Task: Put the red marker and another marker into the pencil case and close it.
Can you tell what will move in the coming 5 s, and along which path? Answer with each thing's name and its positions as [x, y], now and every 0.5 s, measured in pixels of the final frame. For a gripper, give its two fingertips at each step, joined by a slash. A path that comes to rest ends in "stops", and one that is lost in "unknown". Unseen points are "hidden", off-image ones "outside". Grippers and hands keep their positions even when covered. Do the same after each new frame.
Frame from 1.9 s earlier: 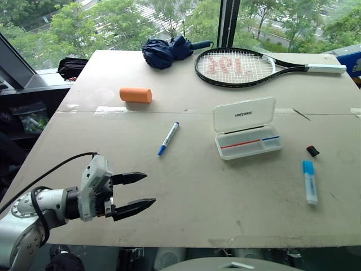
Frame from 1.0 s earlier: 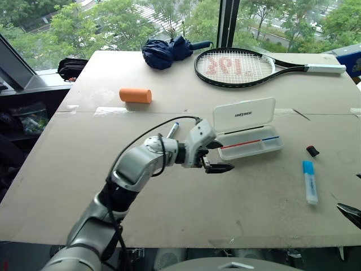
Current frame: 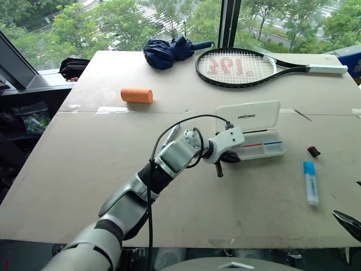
translucent white pencil case: [250, 131] [228, 139] [224, 144] [229, 146] [232, 148] stops
white marker with dark blue cap: [169, 139] [169, 139] [169, 139] [171, 139] [171, 139] [169, 142] [203, 159] [216, 156] [226, 154] stops
left gripper: [238, 156]/[241, 160] [212, 163]/[213, 167] [197, 160]/[202, 165] [178, 146]/[189, 151] [164, 135]/[180, 140] [169, 141]/[174, 142] [202, 156]/[205, 162] [217, 152]/[218, 159] [227, 146]/[228, 160] [194, 157]/[192, 183] [186, 166]/[183, 197]
right gripper: [356, 182]/[332, 212] [350, 180]/[327, 209] [342, 176]/[321, 205] [333, 172]/[313, 202] [323, 167]/[304, 200] [318, 168]/[298, 203] [331, 185]/[311, 215] [338, 191]/[315, 221] [344, 194]/[319, 224] [336, 183]/[305, 191] [316, 179]/[300, 182]

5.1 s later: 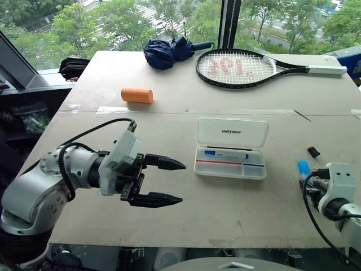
light blue highlighter: [309, 181] [251, 160] [221, 160] [218, 164] [217, 167] stops
small black and red eraser: [314, 151] hidden hidden hidden hidden hidden [309, 148] [306, 150] [284, 159] [263, 167] [252, 172]
left gripper: [186, 168]/[183, 200] [158, 172]/[157, 202] [148, 174]/[149, 204] [157, 165]/[161, 193] [158, 166]/[161, 194] [167, 173]/[170, 202] [187, 173]/[190, 202] [189, 171]/[193, 200] [181, 173]/[185, 201] [173, 175]/[177, 203] [168, 175]/[173, 203]
right gripper: [312, 178]/[300, 181] [252, 156]/[247, 165] [221, 154]/[220, 166] [217, 157]/[217, 169] [216, 156]/[215, 178] [253, 146]/[247, 167] [319, 134]/[301, 146] [306, 145]/[300, 151] [282, 153]/[279, 161] [259, 161]/[257, 171] [254, 144]/[254, 158]

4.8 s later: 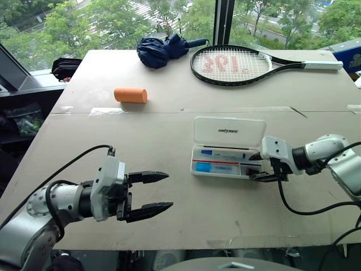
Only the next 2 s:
translucent white pencil case: [227, 148] [227, 148] [228, 150] [227, 158] [227, 162]
left gripper: [169, 176]/[174, 203] [166, 175]/[171, 202] [161, 177]/[167, 205] [161, 176]/[168, 204] [165, 174]/[173, 202]
right gripper: [248, 159]/[249, 177] [261, 122]/[261, 129] [254, 117]/[253, 120] [240, 143]/[239, 146] [236, 155]/[236, 159]

